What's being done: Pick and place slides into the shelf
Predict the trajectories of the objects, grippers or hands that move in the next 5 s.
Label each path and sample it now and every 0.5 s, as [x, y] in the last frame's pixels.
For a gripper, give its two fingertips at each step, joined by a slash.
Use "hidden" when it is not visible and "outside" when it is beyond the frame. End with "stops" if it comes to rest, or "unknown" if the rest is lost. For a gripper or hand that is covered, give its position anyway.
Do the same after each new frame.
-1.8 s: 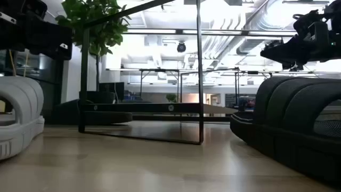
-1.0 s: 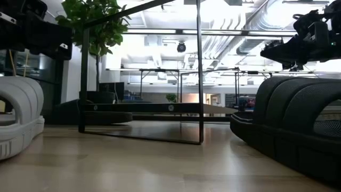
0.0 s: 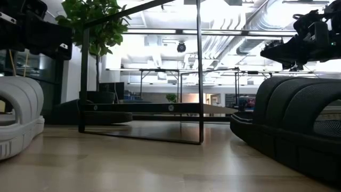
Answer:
robot's left gripper: [70, 22]/[70, 22] [70, 22]/[70, 22] [71, 22]/[71, 22] [72, 15]/[72, 15] [75, 14]/[75, 14] [77, 16]/[77, 16] [77, 20]/[77, 20] [75, 20]/[75, 20] [75, 23]/[75, 23] [70, 21]/[70, 21] [70, 21]/[70, 21]
robot's right gripper: [261, 55]/[261, 55] [261, 55]/[261, 55] [261, 55]/[261, 55] [261, 45]/[261, 45] [259, 50]/[259, 50] [265, 34]/[265, 34] [268, 51]/[268, 51] [289, 66]/[289, 66] [300, 72]/[300, 72] [310, 89]/[312, 88] [311, 107]/[314, 100]

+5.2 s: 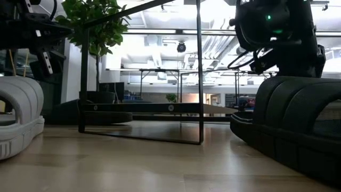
white slide sandal: [305, 113] [305, 113] [305, 113] [303, 109] [290, 89] [272, 58] [248, 34] [217, 23] [202, 29] [188, 39] [176, 44]
robot's right gripper: [308, 110]/[311, 102] [304, 110]/[308, 101] [306, 109]/[308, 104] [309, 107]/[309, 106] [301, 91]/[301, 91] [276, 66]/[276, 66] [251, 30]/[251, 30] [212, 13]/[212, 13] [190, 26]/[190, 26] [172, 44]/[172, 44] [157, 35]/[157, 35]

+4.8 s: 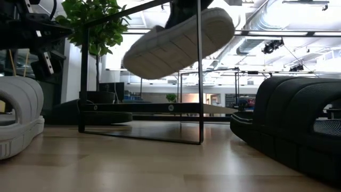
white slide sandal: [178, 44] [174, 43] [170, 48] [164, 56] [155, 63] [153, 72] [155, 76] stops
robot's right gripper: [162, 40]/[162, 40] [156, 34]/[156, 34] [151, 36]/[151, 36] [145, 38]/[145, 38] [138, 51]/[138, 51] [138, 61]/[138, 61] [139, 65]/[139, 65] [139, 67]/[138, 66] [139, 67]/[137, 64] stops

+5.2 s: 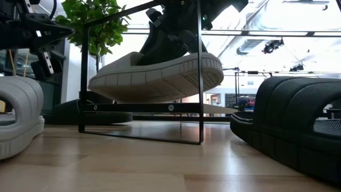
white slide sandal: [156, 78] [156, 79] [155, 81] [156, 82] [156, 83] [156, 84] [154, 87] stops
robot's right gripper: [138, 67]/[136, 63] [137, 67]/[135, 64] [138, 68]/[135, 64] [140, 70]/[135, 62] [140, 70]/[135, 62] [142, 70]/[137, 62] [143, 70]/[136, 63] [148, 66]/[139, 60] [151, 66]/[143, 61] [182, 48]/[180, 47] [193, 10]/[197, 16]

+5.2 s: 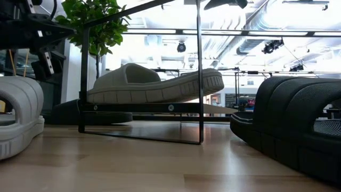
robot's left gripper: [73, 23]/[73, 22] [60, 11]/[60, 11] outside outside outside outside outside outside outside outside outside
robot's right gripper: [196, 2]/[203, 10] outside outside/[208, 1] outside/[213, 6] [213, 5]/[220, 13] [217, 9]/[224, 16] [218, 9]/[224, 17] stops

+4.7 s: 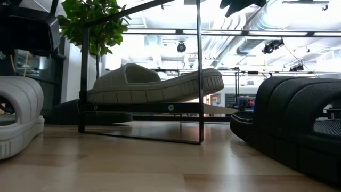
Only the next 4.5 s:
white slide sandal: [12, 118] [11, 116] [1, 95] [15, 39] [33, 0] hidden hidden hidden hidden hidden
robot's right gripper: [220, 10]/[225, 17] [220, 10]/[225, 17] [220, 10]/[225, 17] outside/[216, 8] outside outside outside outside outside outside

